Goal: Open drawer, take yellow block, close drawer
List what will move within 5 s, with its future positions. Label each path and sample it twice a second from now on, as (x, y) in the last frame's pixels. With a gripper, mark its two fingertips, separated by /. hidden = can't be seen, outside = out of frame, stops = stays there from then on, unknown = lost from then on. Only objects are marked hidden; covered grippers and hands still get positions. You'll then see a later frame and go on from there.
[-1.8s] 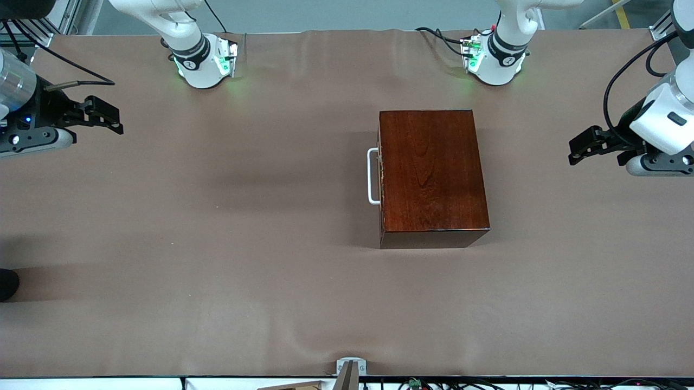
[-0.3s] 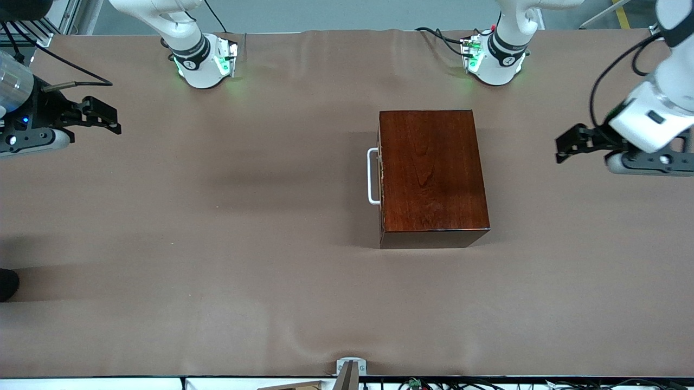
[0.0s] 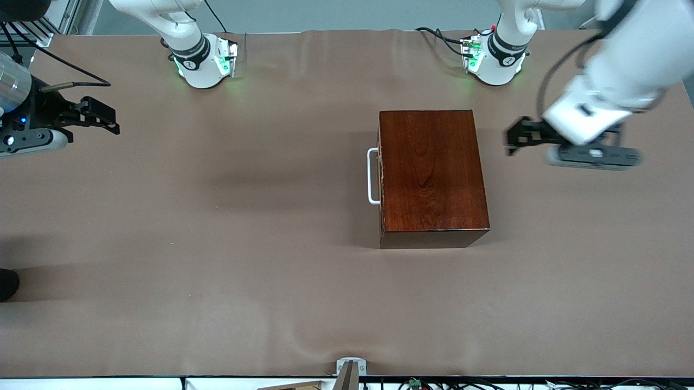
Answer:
wooden drawer with white handle: (421, 178) (421, 178) (421, 178) (421, 178) (421, 178) (421, 178) (421, 178) (421, 178) (417, 178) (409, 178) (402, 178)
robot's left gripper: (507, 153)/(551, 156) (389, 143)/(430, 146) (346, 143)/(382, 145) (337, 145)/(369, 145) (343, 161)/(373, 160) (343, 169)/(373, 169) (342, 170)/(371, 170) (341, 174)/(370, 173) (338, 178)/(367, 176) (326, 178)/(356, 177) (321, 178)/(351, 177)

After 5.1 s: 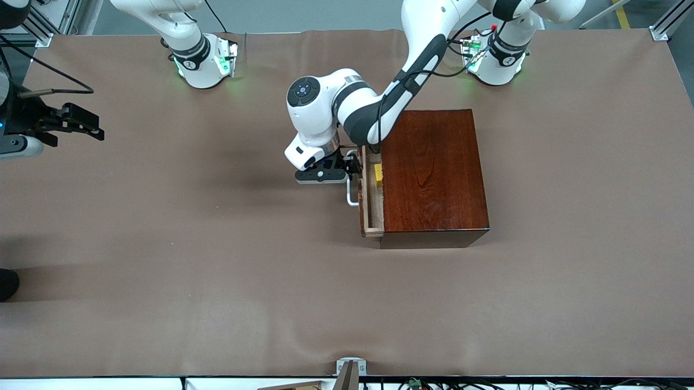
wooden drawer with white handle: (400, 178) (381, 178) (379, 178) (372, 178) stops
yellow block: (384, 173) (365, 173) (364, 173) (355, 174) stops
robot's left gripper: (319, 178)/(349, 177) (301, 175)/(331, 176) (298, 175)/(328, 176) (289, 173)/(320, 176) (289, 178)/(323, 179) (373, 187)/(413, 181) (498, 173)/(543, 168) (536, 166)/(581, 164) (561, 170)/(605, 173) stops
robot's right gripper: (60, 142)/(103, 136) (80, 152)/(119, 143) (89, 154)/(127, 151) (104, 148)/(140, 154) (119, 143)/(153, 156) (116, 146)/(148, 163) (159, 146)/(187, 170) (232, 160)/(252, 189) (297, 167)/(307, 199) (327, 163)/(332, 195) (345, 154)/(348, 184)

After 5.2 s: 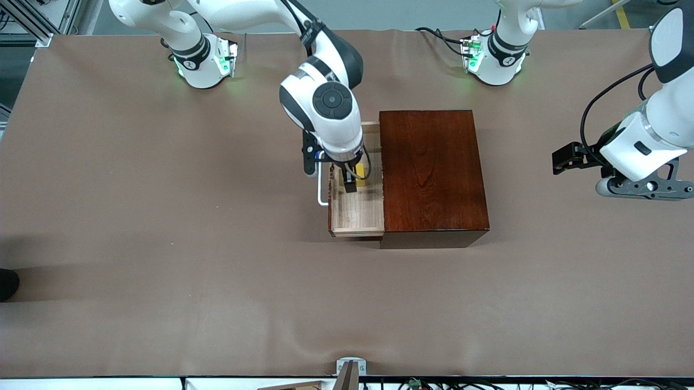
yellow block: (355, 174) (355, 175) (354, 176) (338, 175) (270, 174) (219, 191) (169, 208) (160, 220) (160, 233) (164, 246) (166, 252)
robot's left gripper: (556, 171)/(601, 174) (554, 171)/(599, 174) (553, 170)/(598, 174) (553, 170)/(597, 174) (535, 166)/(578, 171) (450, 132)/(493, 142) (366, 91)/(407, 98) (319, 107)/(341, 136) (315, 143)/(319, 176) (316, 159)/(315, 189) (323, 168)/(323, 197)
robot's right gripper: (349, 155)/(352, 185) (353, 160)/(356, 189) (359, 169)/(361, 186) (352, 164)/(355, 182) (275, 161)/(285, 179) (196, 174)/(213, 187) (161, 195)/(179, 203) (159, 217)/(178, 220) (143, 226)/(161, 227) (155, 244)/(172, 243) (157, 252)/(174, 249)

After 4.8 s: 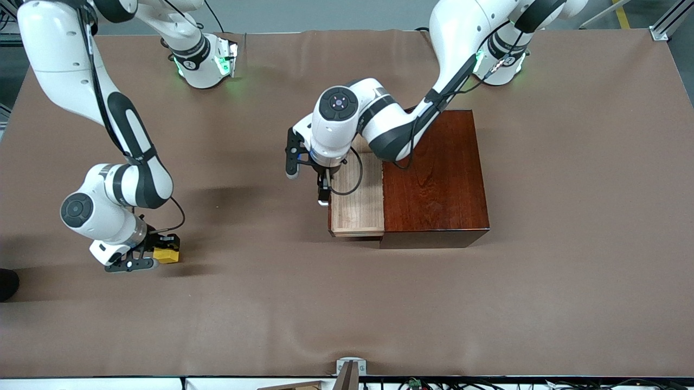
wooden drawer with white handle: (372, 178) (375, 178) (382, 178) (407, 178) (419, 178) stops
robot's left gripper: (321, 166)/(321, 195) (324, 167)/(323, 196) (333, 166)/(333, 195) (361, 166)/(361, 196) (376, 166)/(376, 195) (369, 168)/(371, 197) (352, 166)/(367, 193) (439, 192)/(480, 206) (526, 188)/(571, 192) (559, 175)/(601, 173) (558, 156)/(600, 154)
robot's right gripper: (158, 250)/(175, 248) (156, 251)/(173, 250) (150, 250)/(177, 249) (149, 250)/(178, 249) (148, 250)/(177, 249) (137, 244)/(167, 243) (114, 216)/(147, 215) (81, 186)/(119, 184) (52, 160)/(94, 157) (41, 137)/(85, 134) (41, 132)/(85, 128)

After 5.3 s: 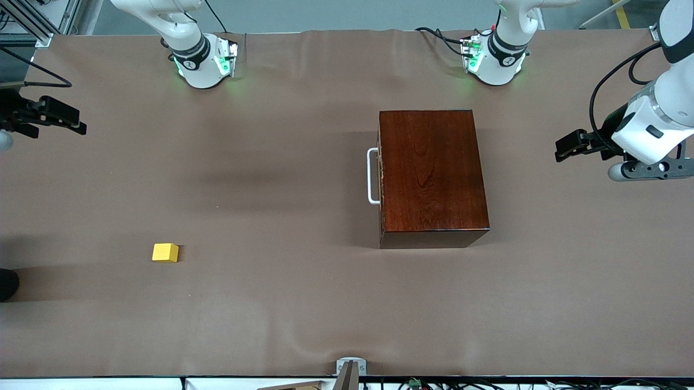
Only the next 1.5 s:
robot's left gripper: (559, 158)/(601, 156) (564, 159)/(608, 159) (571, 161)/(616, 163) (571, 161)/(615, 162)

